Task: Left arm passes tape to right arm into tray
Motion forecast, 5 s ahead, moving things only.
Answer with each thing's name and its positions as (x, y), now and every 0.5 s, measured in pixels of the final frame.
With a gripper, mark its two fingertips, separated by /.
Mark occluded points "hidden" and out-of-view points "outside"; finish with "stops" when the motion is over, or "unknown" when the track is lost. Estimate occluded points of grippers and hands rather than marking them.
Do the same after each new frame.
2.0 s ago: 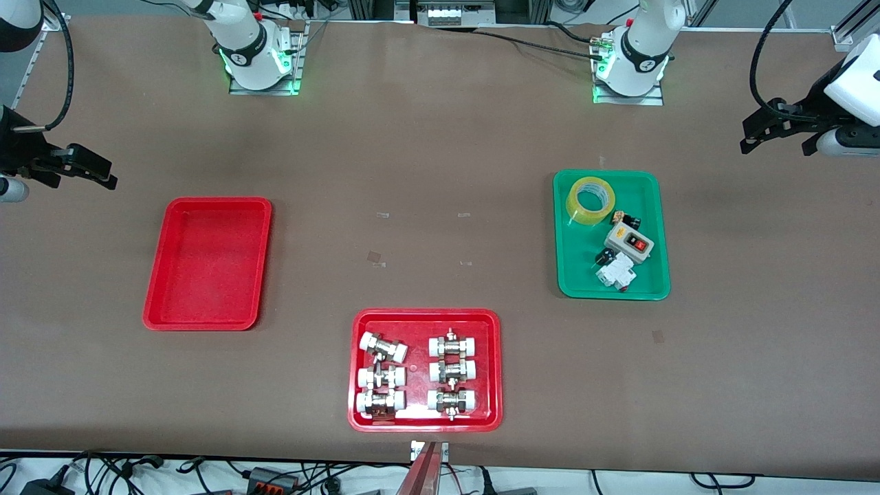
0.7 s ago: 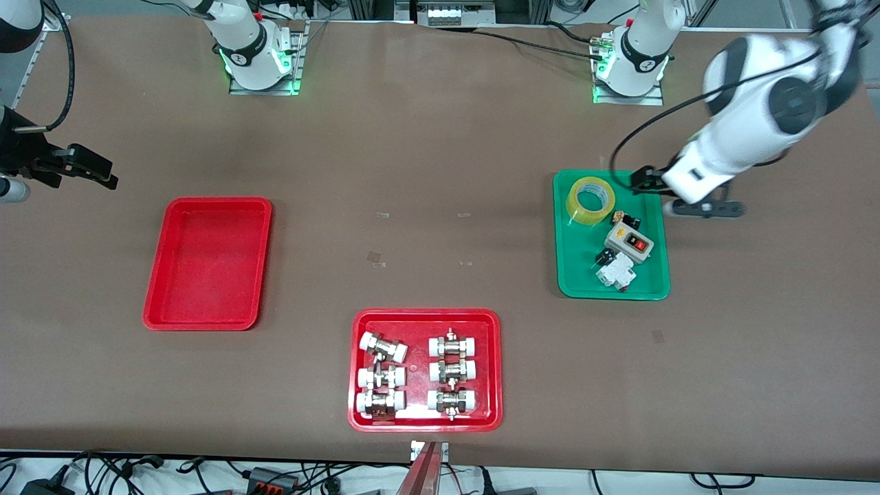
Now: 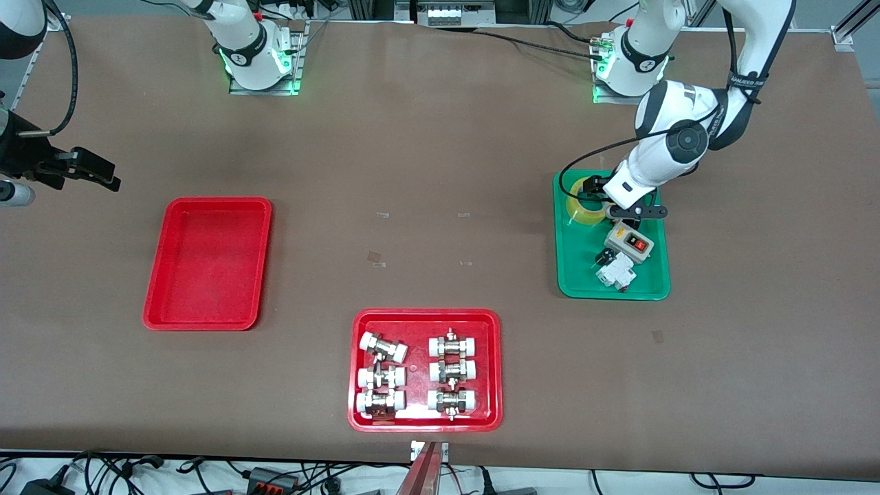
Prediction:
yellow tape roll: (590, 201) (588, 201) (586, 197) (593, 205) (544, 197) (451, 176) (415, 173) (396, 177) (381, 180) stops
robot's left gripper: (590, 194)/(624, 194) (591, 192)/(613, 192) (600, 196)/(607, 196) (609, 203)/(618, 202) (562, 194)/(572, 193) (473, 170)/(482, 169) (398, 170)/(408, 168) stops
robot's right gripper: (64, 184)/(115, 186) (63, 184)/(115, 186) (63, 185)/(116, 184) (64, 183)/(116, 184) (70, 180)/(122, 181) (112, 190)/(161, 187) (193, 199)/(237, 190) (256, 188)/(290, 170) (307, 176)/(335, 149) (332, 192)/(360, 166) (341, 195)/(369, 170)

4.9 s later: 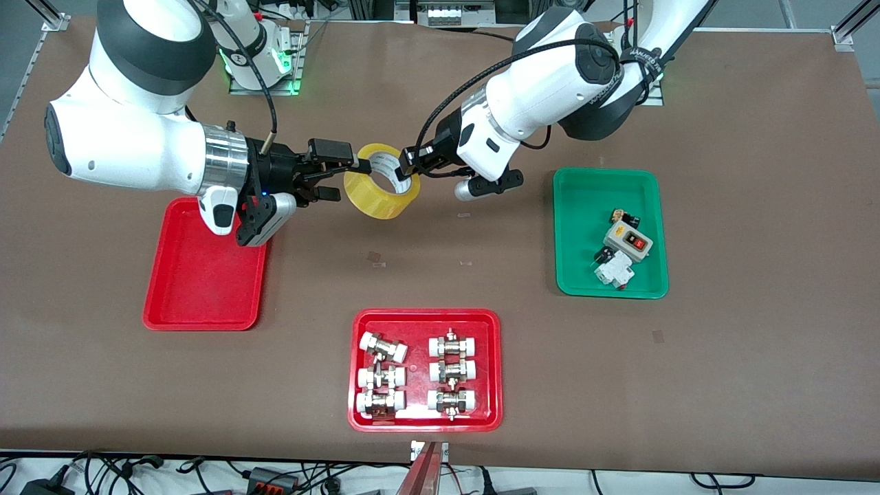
yellow tape roll: (381, 180) (381, 180) (382, 181) (382, 183) (379, 190) (355, 205) (303, 224) (250, 244) (215, 257) stops
robot's left gripper: (397, 176)/(406, 174) (397, 176)/(406, 174) (398, 176)/(407, 175) (398, 177)/(407, 175) (390, 178)/(421, 172) (445, 185)/(483, 174) (537, 218)/(578, 203) (601, 219)/(645, 208) (698, 198)/(750, 195) (768, 174)/(827, 175) (775, 166)/(837, 167)
robot's right gripper: (340, 195)/(369, 169) (343, 197)/(371, 172) (353, 193)/(372, 176) (356, 191)/(372, 177) (356, 196)/(372, 181) (338, 219)/(353, 209) (259, 263)/(269, 263) (204, 263)/(207, 263) (197, 260)/(200, 258) stops

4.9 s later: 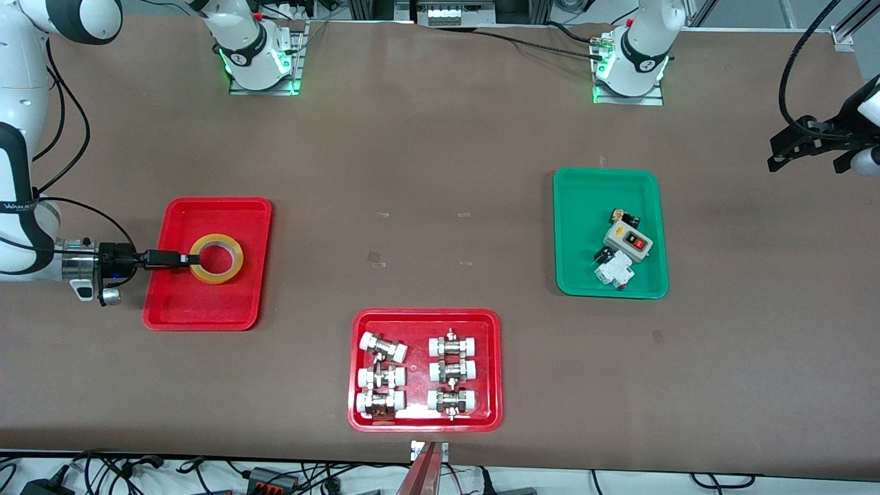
robot's right gripper: (197, 262)/(200, 259) (184, 267)/(190, 261) (178, 271)/(188, 264) (188, 270)/(196, 264) (188, 275)/(200, 267) (178, 283)/(197, 270) (163, 287)/(188, 271) (132, 282)/(169, 271) (101, 250)/(146, 249) (58, 239)/(109, 241) (30, 230)/(86, 236)

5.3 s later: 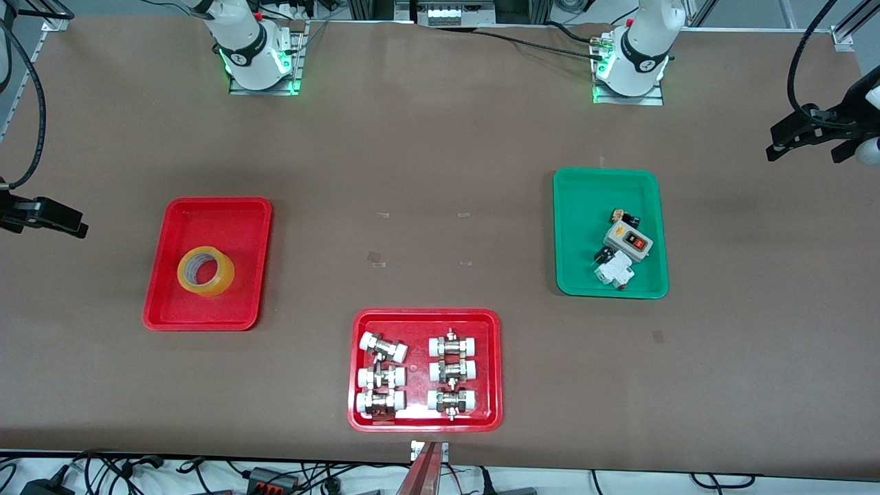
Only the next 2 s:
robot's right gripper: (25, 227)/(83, 232) (41, 213)/(97, 218) (59, 186)/(112, 190) stops

